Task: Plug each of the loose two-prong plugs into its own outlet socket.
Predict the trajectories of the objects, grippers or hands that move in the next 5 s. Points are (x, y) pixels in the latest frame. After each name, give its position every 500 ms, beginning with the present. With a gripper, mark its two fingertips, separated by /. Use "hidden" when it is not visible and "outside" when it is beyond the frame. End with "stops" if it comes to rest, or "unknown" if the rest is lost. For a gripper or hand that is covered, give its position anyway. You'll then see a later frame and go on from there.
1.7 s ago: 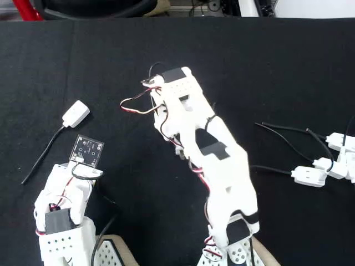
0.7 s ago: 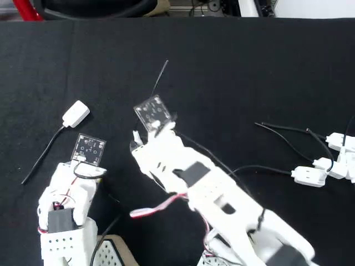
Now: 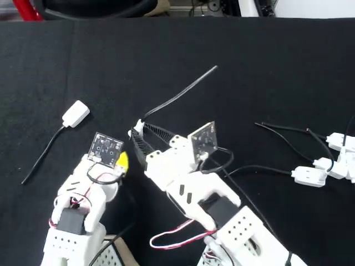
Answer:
white two-prong plug: (138, 129) (144, 134) (145, 135) (141, 141) (141, 143) (140, 144) (133, 147) (128, 156) (153, 131) hidden hidden
left gripper: (110, 149)/(125, 152) (122, 135)/(135, 140) (127, 140)/(139, 147) (120, 140)/(135, 147) (107, 139)/(129, 140) (107, 142)/(127, 145) (113, 142)/(127, 149) (96, 136)/(119, 136) (82, 141)/(103, 142) (60, 134)/(80, 138) (37, 125)/(56, 131)
right gripper: (132, 130)/(143, 124) (137, 135)/(147, 130) (138, 135)/(148, 130) (134, 142)/(145, 136) (134, 145)/(146, 139) (133, 146)/(144, 139) (126, 149)/(138, 143) (121, 158)/(130, 152) (147, 135)/(157, 129) (174, 116)/(183, 110) (202, 99)/(210, 93)

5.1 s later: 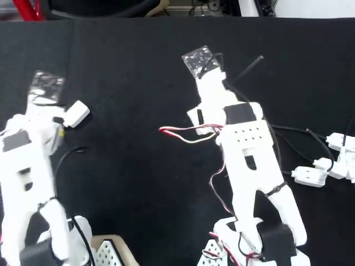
white outlet socket: (76, 114) hidden hidden hidden hidden hidden hidden hidden hidden (135, 147) (135, 147)
left gripper: (44, 124)/(63, 130) (54, 119)/(70, 126) (63, 114)/(77, 122) (68, 112)/(79, 120) (81, 122)/(91, 131) (100, 137)/(110, 145) (136, 150)/(145, 160) (133, 147)/(142, 157) (127, 143)/(140, 158) (103, 147)/(119, 156) (71, 160)/(84, 162)
right gripper: (204, 99)/(212, 93) (207, 97)/(215, 91) (210, 96)/(218, 90) (209, 99)/(217, 93) (208, 100)/(216, 94) (210, 99)/(217, 93) (219, 95)/(226, 89) (219, 94)/(227, 89) (219, 94)/(227, 89) (209, 101)/(217, 95) (173, 121)/(182, 115)

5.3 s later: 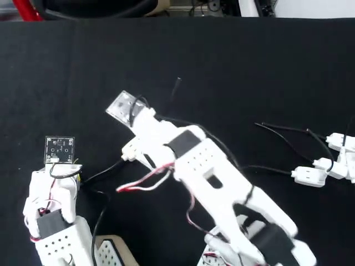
white outlet socket: (135, 147) (135, 147) (135, 147) (135, 147) (139, 150) (142, 153) (146, 156) (150, 156) hidden (150, 156) (165, 162)
right gripper: (141, 135)/(149, 129) (140, 136)/(149, 130) (146, 139)/(154, 132) (141, 144)/(149, 138) (149, 146)/(155, 140) (156, 149)/(161, 141) (168, 150)/(173, 141) (185, 149)/(194, 137) (150, 154)/(160, 142) (154, 154)/(159, 144) (169, 158)/(174, 149)

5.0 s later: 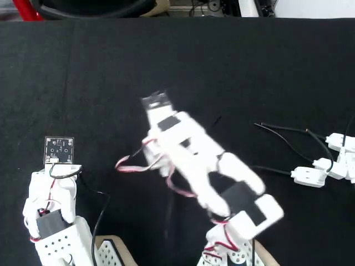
white outlet socket: (165, 162) (260, 155) (278, 154) stops
left gripper: (63, 172)/(68, 173) (63, 172)/(68, 173) (74, 175)/(79, 176) (79, 176)/(84, 177) stops
right gripper: (169, 158)/(174, 149) (268, 153)/(271, 144) (281, 150)/(292, 143) (250, 151)/(264, 145) (208, 164)/(217, 159) (200, 173)/(207, 169) stops

